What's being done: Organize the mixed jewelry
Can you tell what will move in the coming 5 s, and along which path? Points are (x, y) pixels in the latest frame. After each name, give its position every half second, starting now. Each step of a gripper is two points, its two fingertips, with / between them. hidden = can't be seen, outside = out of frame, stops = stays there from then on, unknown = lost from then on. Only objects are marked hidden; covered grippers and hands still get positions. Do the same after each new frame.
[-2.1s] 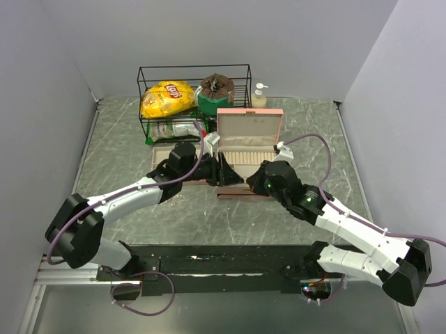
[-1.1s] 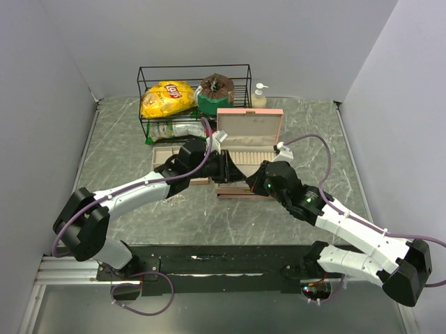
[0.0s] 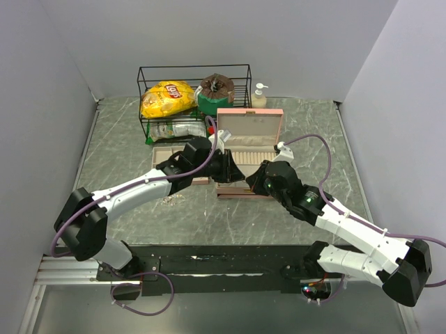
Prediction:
small gold ring: (247, 178) (247, 178) (241, 174) (236, 174) (235, 176) (234, 177) (234, 177) (234, 177) (242, 168) hidden hidden
robot's left gripper: (242, 177)/(245, 178) (244, 178)/(244, 178) (235, 169)/(235, 169) (234, 173)/(234, 173) (233, 176)/(233, 176) (233, 176)/(233, 176) (233, 176)/(233, 176) (234, 176)/(234, 177) (222, 160)/(229, 166) (180, 149)/(201, 157) (169, 160)/(191, 168)
robot's right gripper: (248, 178)/(248, 178) (248, 178)/(248, 178) (249, 175)/(256, 176) (238, 178)/(243, 176) (235, 179)/(238, 177) (233, 178)/(235, 176) (234, 177)/(235, 176) (235, 176)/(235, 176) (243, 172)/(243, 172) (252, 159)/(253, 159) (256, 154)/(256, 154)

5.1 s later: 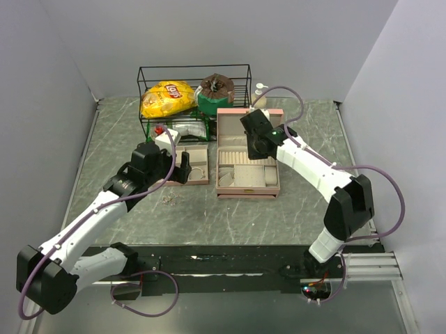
robot's right gripper: (256, 155)/(257, 155) (257, 156)/(257, 156) (258, 158)/(258, 158) (256, 160)/(257, 160) (256, 160)/(256, 160) (255, 160)/(259, 160) (256, 157)/(258, 157) (256, 161)/(256, 161) (258, 156)/(265, 156) (269, 173)/(278, 175) (274, 170)/(285, 173)

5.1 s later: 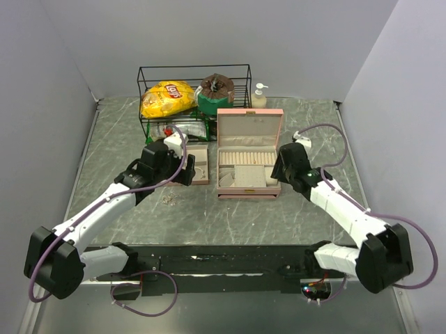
pink jewelry box: (249, 154) (249, 154) (249, 154) (249, 155) (251, 160) (245, 168) stops
small gold ring: (254, 159) (254, 159) (254, 159) (255, 161) (256, 166) (251, 173) stops
robot's left gripper: (173, 164)/(194, 172) (178, 159)/(199, 165) (170, 174)/(191, 180) (165, 171)/(187, 176) (161, 172)/(184, 176) (161, 174)/(183, 178) (160, 184)/(182, 182) (158, 196)/(179, 192) (162, 197)/(177, 196) (166, 195)/(178, 195) (176, 196)/(178, 196)
robot's right gripper: (275, 171)/(285, 174) (277, 178)/(281, 179) (278, 185)/(286, 186) (276, 184)/(282, 185) (281, 192)/(281, 192) (278, 198)/(278, 198) (268, 192)/(284, 192) (264, 193)/(280, 193) stops

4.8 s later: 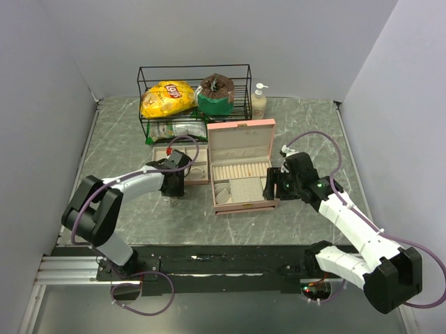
thin chain necklace: (174, 200) (176, 202) (197, 181) (217, 174) (230, 173) stops
robot's left gripper: (172, 195)/(179, 195) (176, 197)/(178, 197) (194, 169)/(196, 169) (224, 158)/(225, 158) (235, 162)/(236, 163) (236, 160)/(237, 161) (235, 160)/(236, 160) (235, 160)/(236, 160) (235, 160)/(236, 160) (235, 159)/(237, 159) (230, 159)/(231, 159)
robot's right gripper: (263, 194)/(280, 194) (262, 194)/(278, 194) (252, 192)/(265, 192) (246, 180)/(258, 180) (230, 181)/(241, 182) (229, 183)/(238, 184) (237, 185)/(246, 186) (234, 178)/(243, 179) (230, 175)/(239, 177) (228, 173)/(233, 174) (232, 173)/(232, 173)

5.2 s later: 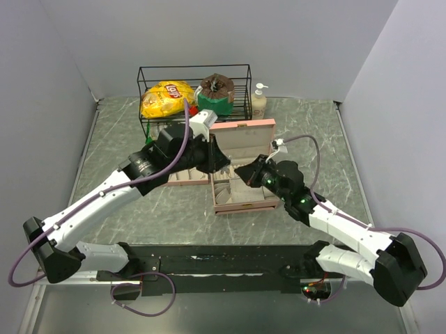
thin chain necklace: (228, 171) (235, 164) (244, 151) (246, 149) (245, 150) (244, 150) (245, 152) (248, 154) (251, 154) (254, 156) (254, 158)
robot's left gripper: (228, 161)/(230, 161) (230, 158)/(231, 159) (237, 154)/(239, 154) (236, 148)/(237, 148) (236, 146)/(237, 146) (235, 148)/(236, 148) (233, 148)/(234, 148) (240, 159)/(241, 159) (246, 162)/(247, 161) (250, 163)/(253, 163) (244, 166)/(256, 165)
robot's right gripper: (236, 169)/(236, 169) (250, 154)/(250, 154) (259, 136)/(259, 136) (257, 131)/(257, 131) (257, 130)/(257, 130) (257, 129)/(257, 129) (255, 129)/(255, 129) (254, 130)/(256, 130) (253, 133)/(267, 135) (261, 135)/(277, 137) (268, 154)/(284, 158)

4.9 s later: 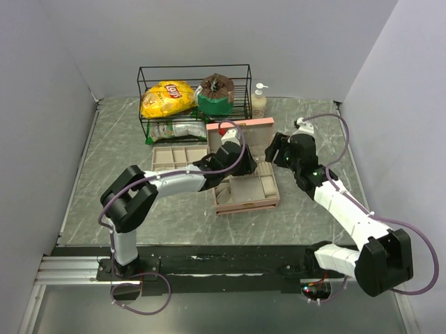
pink jewelry box: (242, 166) (242, 166) (242, 166) (242, 168) (239, 179) stops
small gold ring: hidden (249, 171) (249, 171) (248, 174) (245, 185) (243, 187) (243, 187) hidden hidden hidden hidden
thin chain necklace: (254, 157) (252, 159) (252, 160) (252, 163) (248, 172) (247, 175) hidden hidden hidden hidden hidden
robot's left gripper: (246, 166)/(256, 165) (230, 157)/(247, 157) (191, 165)/(213, 164) (182, 171)/(206, 172) (183, 171)/(206, 174) (179, 172)/(203, 175) (162, 166)/(185, 167) stops
robot's right gripper: (267, 150)/(283, 154) (269, 171)/(280, 174) (271, 171)/(273, 172) (271, 174)/(271, 174) (269, 185)/(269, 185) (264, 180)/(278, 181) (233, 173)/(243, 180) (230, 161)/(236, 168) (237, 160)/(241, 165) (239, 162)/(241, 165) (240, 163)/(240, 163)

